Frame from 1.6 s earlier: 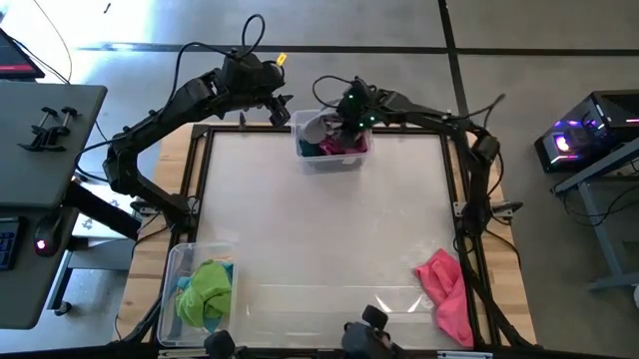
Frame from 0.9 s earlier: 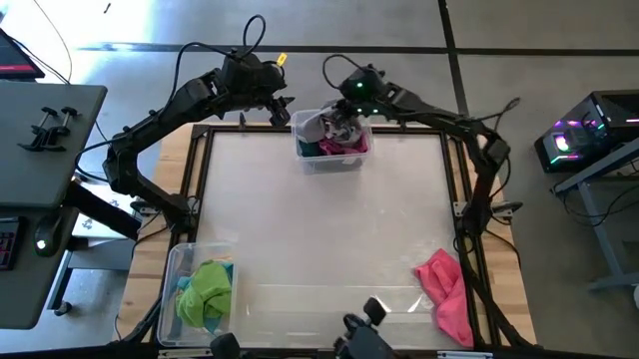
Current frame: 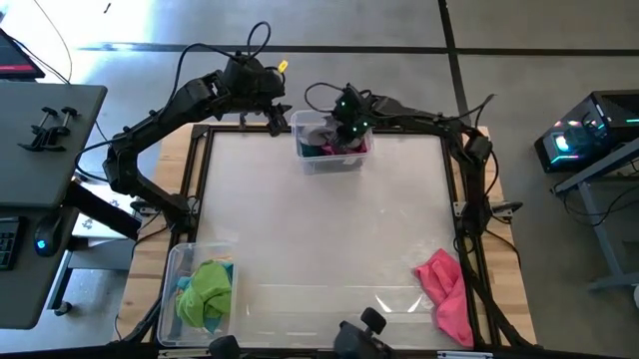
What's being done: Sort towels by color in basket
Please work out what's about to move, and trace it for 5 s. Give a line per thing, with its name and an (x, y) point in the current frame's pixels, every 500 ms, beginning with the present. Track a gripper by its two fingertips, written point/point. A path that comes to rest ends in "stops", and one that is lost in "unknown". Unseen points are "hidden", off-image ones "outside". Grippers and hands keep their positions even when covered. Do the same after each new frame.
pink towel: (448, 294) (448, 294) (448, 294) (448, 294) (448, 294) (448, 294) (448, 294) (430, 285) (376, 260) (344, 218) (339, 205)
robot's left gripper: (284, 94)/(290, 106) (291, 112)/(295, 123) (295, 151)/(296, 160) (296, 125)/(300, 134) (291, 119)/(295, 128) (294, 121)/(298, 130) (304, 134)/(307, 143) (309, 155)/(312, 165) (316, 197)/(317, 208) (348, 191)/(349, 208) (350, 200)/(349, 220)
robot's right gripper: (339, 136)/(340, 135) (343, 143)/(345, 137) (347, 174)/(348, 168) (340, 160)/(345, 155) (374, 193)/(377, 186) (428, 250)/(437, 245) (435, 279)/(447, 274) (426, 266)/(430, 264) (369, 244)/(369, 244) (342, 209)/(342, 209) (341, 185)/(341, 185)

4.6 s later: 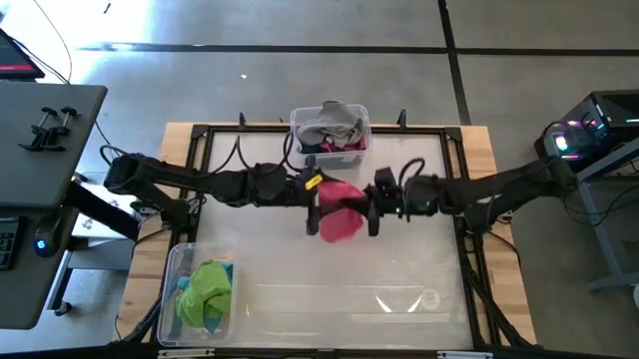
pink towel: (339, 209) (339, 204) (339, 208) (279, 238) (204, 274) (198, 283) (197, 289) stops
robot's left gripper: (347, 185)/(349, 204) (351, 205)/(350, 224) (348, 219)/(348, 221) (309, 217)/(309, 217) (221, 280)/(221, 280) (201, 284)/(201, 284) (208, 279)/(212, 292) (217, 276)/(219, 279) (215, 284)/(215, 285) (187, 292)/(187, 292) (195, 291)/(195, 291)
robot's right gripper: (341, 201)/(341, 200) (341, 184)/(341, 184) (349, 184)/(349, 183) (356, 196)/(362, 186) (356, 185)/(363, 175) (354, 176)/(361, 166) stops

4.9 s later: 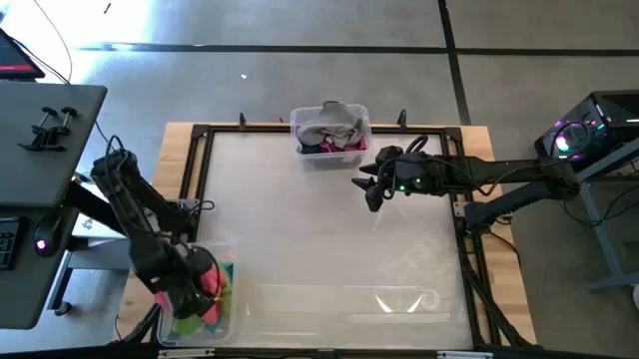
robot's left gripper: (191, 294)/(191, 294) (214, 279)/(214, 279) (209, 284)/(212, 294) (247, 234)/(249, 239) (302, 219)/(302, 219) (307, 193)/(307, 193) (299, 189)/(299, 189) (292, 183)/(292, 183) (274, 178)/(274, 178) (275, 192)/(275, 192) (260, 190)/(260, 190)
robot's right gripper: (353, 179)/(360, 169) (353, 180)/(360, 170) (353, 188)/(359, 179) (399, 245)/(393, 235) (426, 217)/(423, 214) (425, 211)/(424, 211) (410, 220)/(410, 220) (402, 212)/(402, 212) (396, 216)/(396, 216) stops

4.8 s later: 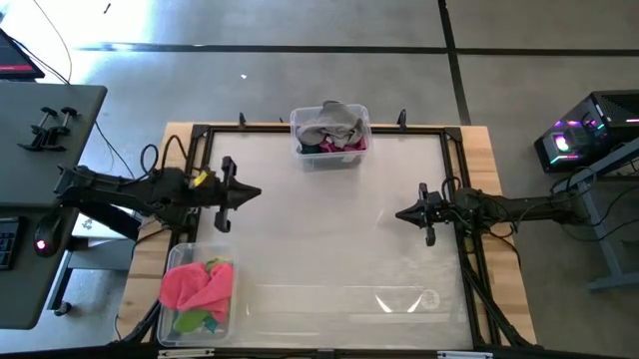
robot's left gripper: (262, 191)/(262, 191) (262, 191)/(262, 191) (253, 194)/(253, 194) (246, 191)/(246, 192) (248, 194)/(248, 194) (252, 206)/(252, 206) stops

